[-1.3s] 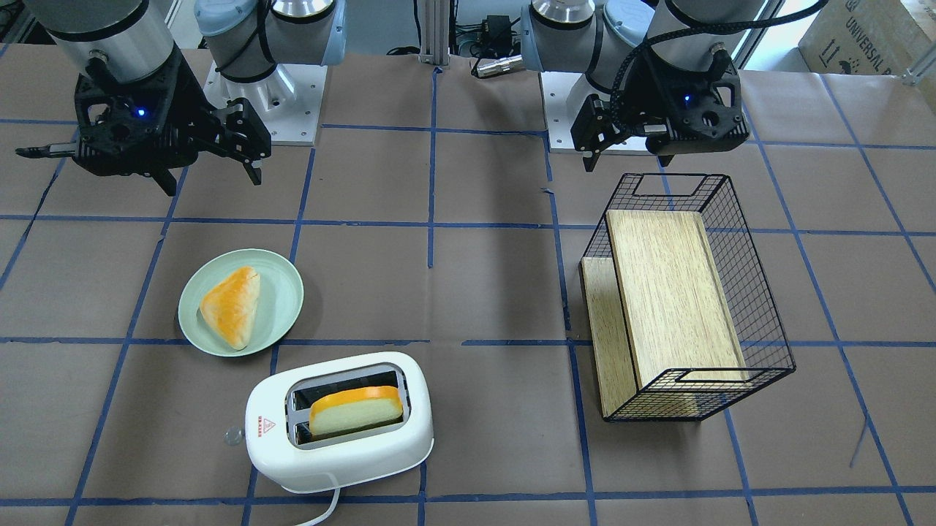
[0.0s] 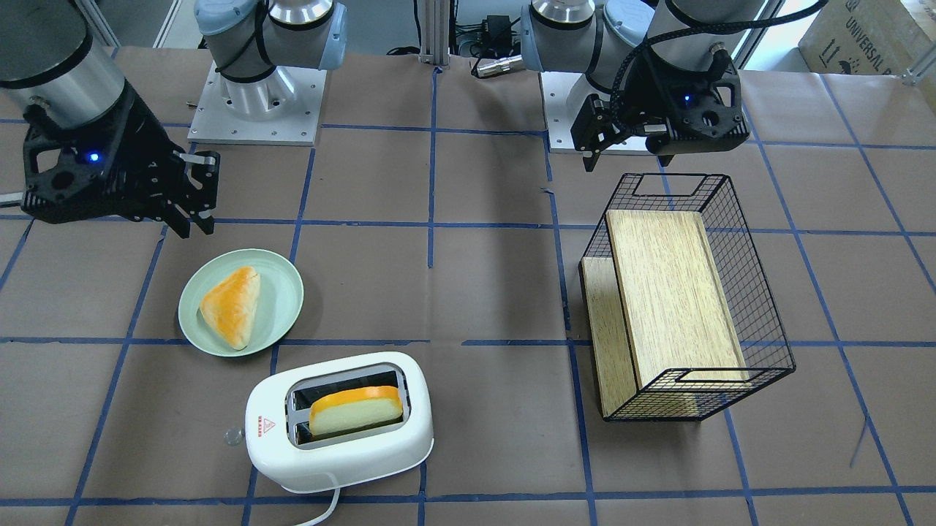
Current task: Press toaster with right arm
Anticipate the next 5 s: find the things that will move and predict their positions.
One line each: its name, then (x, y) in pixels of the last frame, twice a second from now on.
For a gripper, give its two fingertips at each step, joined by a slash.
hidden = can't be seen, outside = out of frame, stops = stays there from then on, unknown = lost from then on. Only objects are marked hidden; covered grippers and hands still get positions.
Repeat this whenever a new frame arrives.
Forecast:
robot's right gripper: (215, 231)/(191, 235) (212, 315)/(212, 315) (201, 401)/(201, 401) (210, 431)/(210, 432) (222, 440)/(221, 440) (230, 438)/(230, 438) (234, 439)/(234, 439) (240, 441)/(240, 441) (244, 443)/(244, 443) (244, 446)/(244, 446) (206, 456)/(202, 457)

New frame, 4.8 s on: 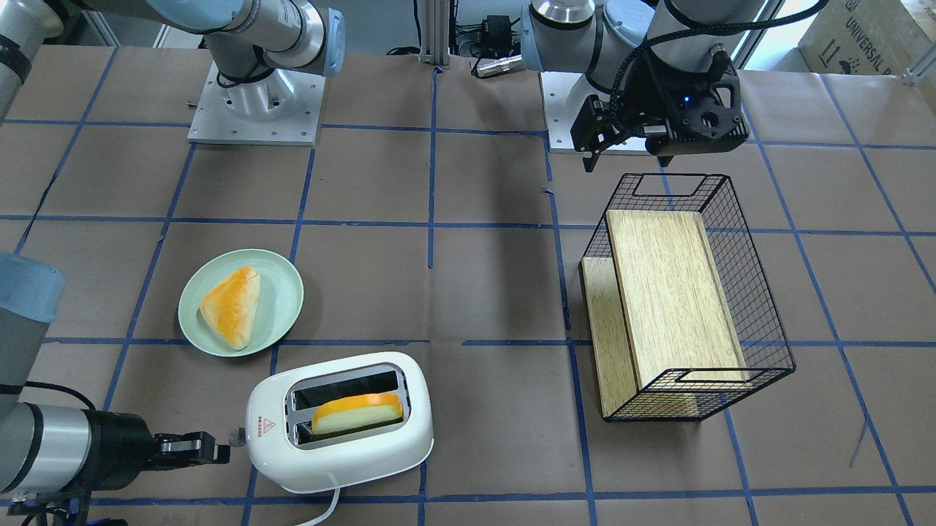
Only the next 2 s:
robot's right gripper: (229, 453)/(229, 454) (200, 438)/(168, 445) (218, 355)/(129, 378) (246, 238)/(168, 257) (237, 189)/(155, 204)

